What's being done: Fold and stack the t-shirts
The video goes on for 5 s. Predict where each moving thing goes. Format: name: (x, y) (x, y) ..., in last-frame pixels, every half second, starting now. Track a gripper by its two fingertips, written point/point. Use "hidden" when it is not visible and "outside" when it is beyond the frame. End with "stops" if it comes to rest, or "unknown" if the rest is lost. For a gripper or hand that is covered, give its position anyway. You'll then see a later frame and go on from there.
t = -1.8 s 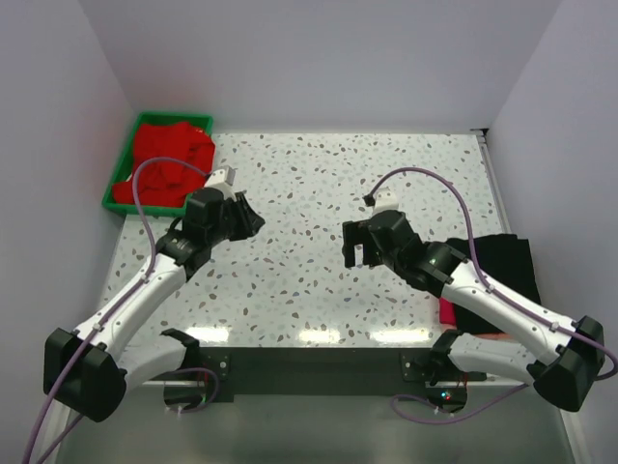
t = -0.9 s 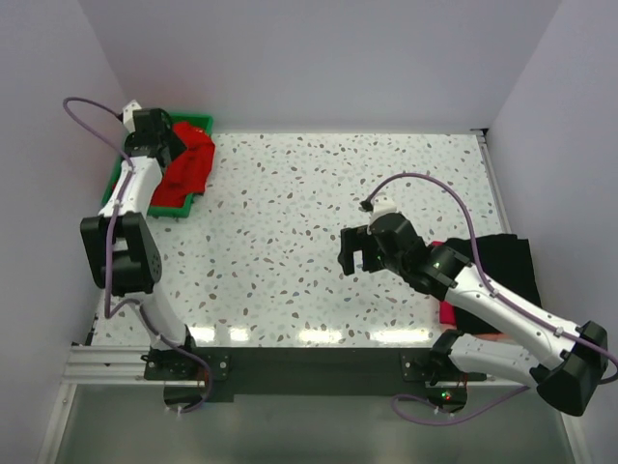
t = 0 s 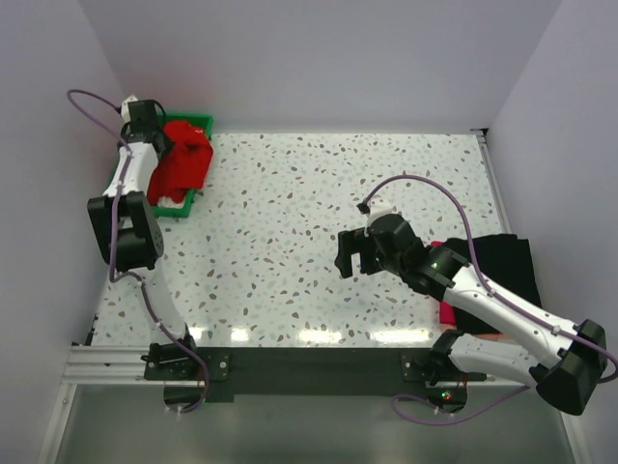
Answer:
red t-shirt: (174, 160) (160, 113) (250, 148) (297, 201) (307, 213) (307, 213) (314, 210) (322, 200) (325, 168) (333, 148) (339, 139)
robot's left gripper: (165, 149)/(165, 149) (137, 62)/(137, 62) (243, 103)/(244, 103) (269, 205)/(283, 202) (259, 244)/(272, 240) (269, 238)/(281, 233) (256, 221)/(256, 221) (225, 186)/(225, 186) (214, 109)/(214, 109) (211, 81)/(211, 81) (239, 76)/(239, 76)
robot's right gripper: (336, 261)/(367, 252) (336, 261)/(367, 252) (345, 253)/(377, 245) (349, 251)/(383, 248) (322, 226)/(352, 227) (324, 214)/(342, 219) (366, 195)/(366, 195) (397, 185)/(397, 185) (408, 150)/(408, 150) (431, 124)/(431, 124) (429, 121)/(429, 121)

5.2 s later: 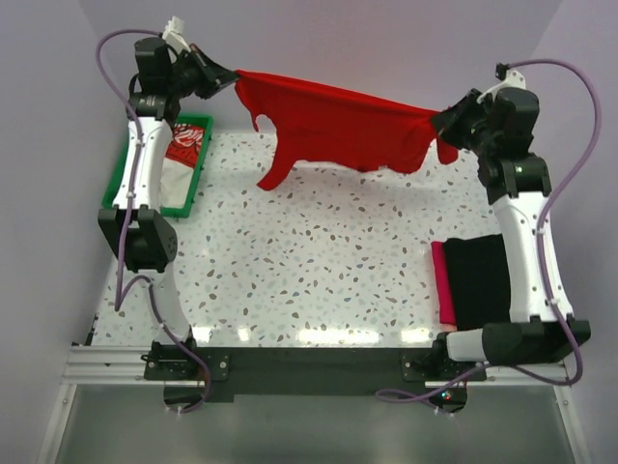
red t-shirt: (340, 128) (318, 165) (293, 197) (272, 222) (272, 222) (273, 221) (276, 215) (281, 207) (286, 200) (284, 241) (282, 247)
robot's left gripper: (236, 75)/(236, 75) (190, 93)/(198, 85) (231, 218)/(242, 212) (246, 292)/(260, 286) (246, 301)/(261, 295) (250, 287)/(250, 287) (222, 234)/(222, 234) (182, 182)/(182, 182) (166, 164)/(166, 164) (167, 214)/(167, 214) (167, 216)/(167, 216)
robot's right gripper: (436, 118)/(436, 118) (366, 185)/(371, 187) (341, 232)/(356, 236) (349, 245)/(365, 250) (347, 253)/(361, 256) (335, 269)/(350, 270) (341, 282)/(341, 282) (384, 221)/(384, 221) (406, 201)/(406, 201) (369, 316)/(381, 318) (358, 294)/(372, 297)

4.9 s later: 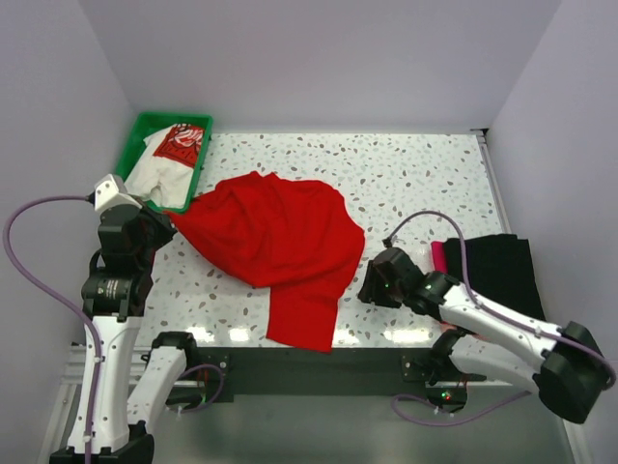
red t-shirt: (282, 247) (282, 247) (282, 247) (286, 247) (315, 227) (314, 231) (314, 171) (322, 107) (324, 159) (324, 192) (323, 195)
robot's left gripper: (167, 215)/(167, 215) (172, 221)/(172, 221) (173, 220)/(173, 220) (178, 217)/(178, 217) (157, 161)/(157, 161) (165, 124)/(165, 124) (214, 70)/(214, 70) (177, 33)/(177, 33) (207, 157)/(207, 157) (209, 217)/(209, 217) (210, 229)/(210, 229)
robot's right gripper: (360, 295)/(374, 298) (344, 282)/(358, 286) (340, 282)/(350, 286) (352, 282)/(352, 282) (455, 199)/(455, 199) (455, 148)/(455, 148) (399, 66)/(399, 66) (437, 43)/(437, 43) (407, 191)/(407, 191) (407, 239)/(411, 242) (393, 258)/(407, 264)

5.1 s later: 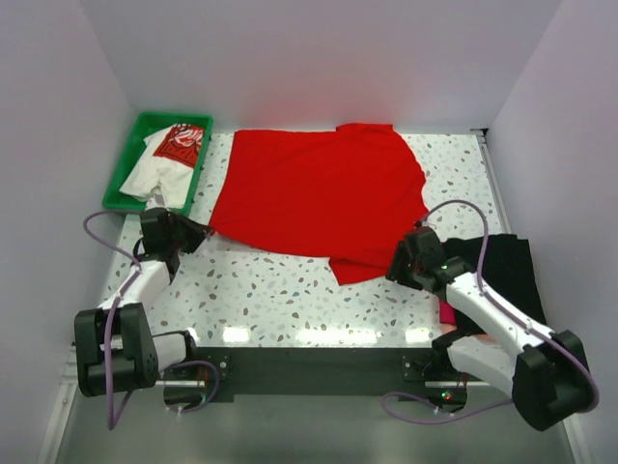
red t-shirt: (323, 195) (323, 195) (323, 195) (324, 197) (326, 202) (326, 206) stops
robot's left gripper: (210, 229)/(210, 228) (211, 233)/(212, 232) (213, 233)/(213, 232) (213, 233)/(213, 233) (213, 238)/(213, 238) (210, 245)/(210, 245) (207, 252)/(208, 250) (205, 251)/(206, 250) (202, 255)/(206, 250) (203, 261)/(210, 252) (206, 256)/(206, 256)
robot's right gripper: (387, 274)/(400, 279) (383, 273)/(397, 278) (381, 271)/(395, 276) (387, 273)/(387, 273) (387, 300)/(387, 300) (371, 307)/(384, 310) (385, 310)/(401, 315) (382, 310)/(389, 313) (389, 311)/(389, 311) (396, 302)/(396, 302) (400, 301)/(400, 301)

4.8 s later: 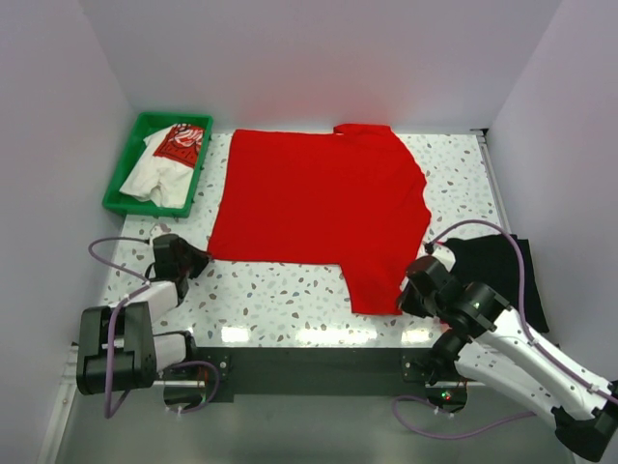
red t-shirt: (326, 206) (323, 215) (319, 216) (317, 206) (318, 199) (319, 195) stops
robot's left gripper: (208, 255)/(209, 254) (193, 256)/(193, 256) (190, 256)/(190, 256) (198, 227)/(198, 227) (206, 199)/(206, 199) (211, 191)/(211, 191) stops
robot's right gripper: (398, 301)/(398, 301) (407, 305)/(407, 305) (407, 300)/(407, 300) (387, 234)/(387, 234) (397, 207)/(397, 207) (404, 200)/(404, 200) (398, 184)/(398, 184) (394, 169)/(394, 169) (397, 165)/(397, 165) (406, 181)/(406, 181) (413, 188)/(413, 188)

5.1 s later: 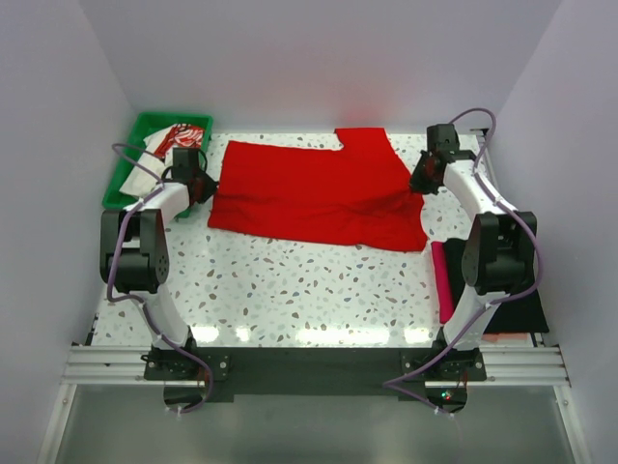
red t-shirt: (319, 192) (319, 192) (319, 192) (319, 192) (319, 192) (318, 192) (315, 201) (315, 223) (316, 228) stops
robot's left gripper: (215, 190)/(215, 190) (213, 188)/(219, 182) (204, 212)/(213, 203) (209, 231)/(218, 221) (211, 231)/(218, 222) (213, 225)/(213, 224) (200, 226)/(200, 226) (186, 271)/(196, 258) (189, 245)/(205, 229) (189, 214)/(208, 202) (191, 215)/(210, 203)
robot's right gripper: (414, 190)/(414, 190) (409, 180)/(409, 180) (395, 170)/(408, 177) (403, 227)/(415, 235) (403, 244)/(416, 253) (407, 246)/(412, 250) (418, 234)/(418, 234) (413, 272)/(426, 280) (386, 252)/(399, 258) (375, 247)/(383, 250) (372, 233)/(372, 233)

